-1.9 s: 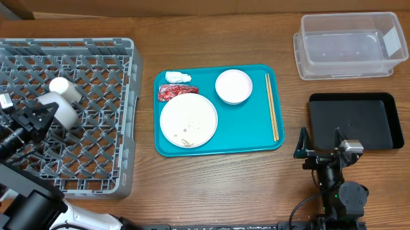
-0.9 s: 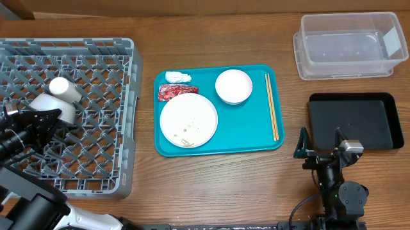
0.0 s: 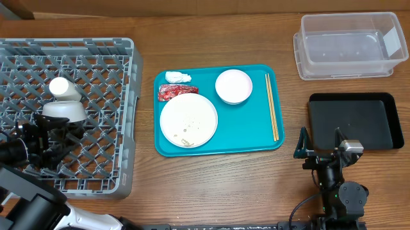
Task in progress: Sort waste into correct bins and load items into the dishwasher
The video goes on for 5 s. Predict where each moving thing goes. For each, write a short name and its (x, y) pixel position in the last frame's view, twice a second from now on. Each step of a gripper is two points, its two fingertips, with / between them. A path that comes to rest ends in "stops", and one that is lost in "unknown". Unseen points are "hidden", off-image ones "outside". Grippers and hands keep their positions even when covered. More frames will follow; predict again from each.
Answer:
grey bowl: (65, 112) (65, 108) (65, 108) (64, 109) (64, 109) (64, 110) (64, 109) (64, 109) (65, 112) (66, 119) (68, 127)
robot's left gripper: (71, 149)/(68, 120) (62, 143)/(58, 111) (29, 103)/(29, 103) (59, 82)/(59, 82) (58, 101)/(58, 101) (60, 115)/(60, 115) (38, 111)/(38, 111) (35, 83)/(35, 83) (55, 92)/(56, 92) (71, 120)/(72, 119) (64, 120)/(69, 116)

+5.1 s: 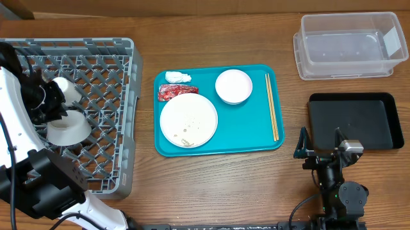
grey bowl: (69, 128) (70, 132) (70, 133) (70, 133) (70, 133) (71, 132) (75, 130) (79, 128) stops
robot's left gripper: (63, 117)/(67, 115) (72, 123)/(74, 122) (72, 126)/(72, 126) (48, 120)/(48, 120) (47, 129)/(47, 129) (49, 135)/(49, 135) (56, 132)/(56, 132) (59, 131)/(59, 131) (60, 135)/(60, 135) (51, 102)/(51, 102) (89, 123)/(89, 123)

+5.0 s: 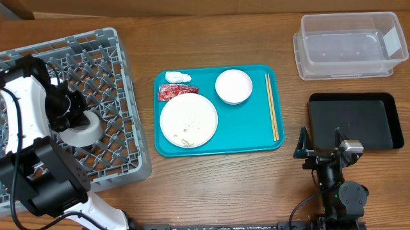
robot's left gripper: (89, 123)/(89, 123) (65, 104)/(65, 104) (75, 131)/(76, 131) (77, 137)/(77, 137) (72, 143)/(72, 143) (73, 147)/(73, 147) (71, 146)/(71, 146) (65, 132)/(66, 132) (92, 114)/(102, 106) (114, 103)/(144, 93) (119, 115)/(137, 106)

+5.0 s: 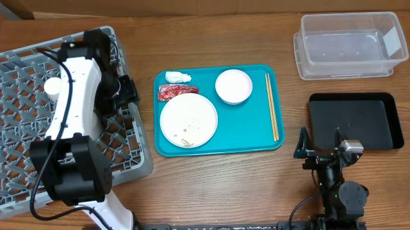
grey bowl: (81, 126) (81, 126) (81, 127) (82, 129) (80, 132) (75, 131) (77, 129) (80, 122) (88, 106) (96, 95) (92, 94)
grey dish rack: (61, 121) (61, 121) (63, 121) (65, 122) (64, 122) (59, 124) (59, 123) (62, 116) (70, 97) (77, 83) (74, 82)
white cup: (60, 92) (60, 92) (61, 92) (64, 94) (65, 96) (58, 96) (57, 94) (61, 88) (75, 71) (89, 58) (85, 57)
robot's left gripper: (119, 114)/(137, 105) (131, 114)/(139, 111) (133, 124)/(138, 122) (136, 135)/(141, 134) (131, 144)/(134, 143) (127, 133)/(129, 132) (129, 131)/(131, 131) (134, 120)/(136, 120) (144, 110)/(145, 111) (145, 105)/(147, 105) (140, 103)/(141, 104)

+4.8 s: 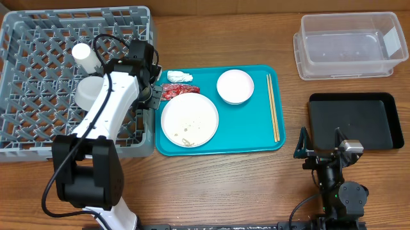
grey bowl: (95, 94) (86, 93) hidden hidden hidden (85, 94) stops
pink bowl: (235, 87) (235, 87) (235, 87) (235, 87) (235, 87) (235, 87) hidden hidden (236, 78) (196, 54) (123, 34)
robot's left gripper: (144, 103)/(145, 103) (129, 106)/(137, 107) (118, 81)/(143, 81) (163, 71)/(187, 66) (216, 64)/(242, 74) (231, 83)/(251, 96) (244, 88)/(259, 103) (240, 101)/(251, 112) (254, 86)/(254, 86) (210, 39)/(210, 39) (115, 19)/(115, 19)

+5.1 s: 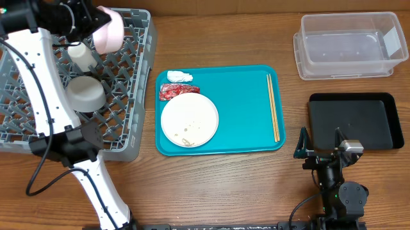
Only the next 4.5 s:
pink bowl: (108, 30) (47, 64) (52, 66) (44, 78) (47, 73) (48, 78) (45, 91) (41, 105) stops
robot's left gripper: (109, 20)/(109, 20) (43, 49)/(43, 49) (40, 56)/(40, 56) (30, 70)/(30, 70) (32, 66)/(32, 66) (38, 75)/(38, 75) (45, 105)/(40, 81) outside (36, 48)/(50, 26) (197, 50)/(229, 50)

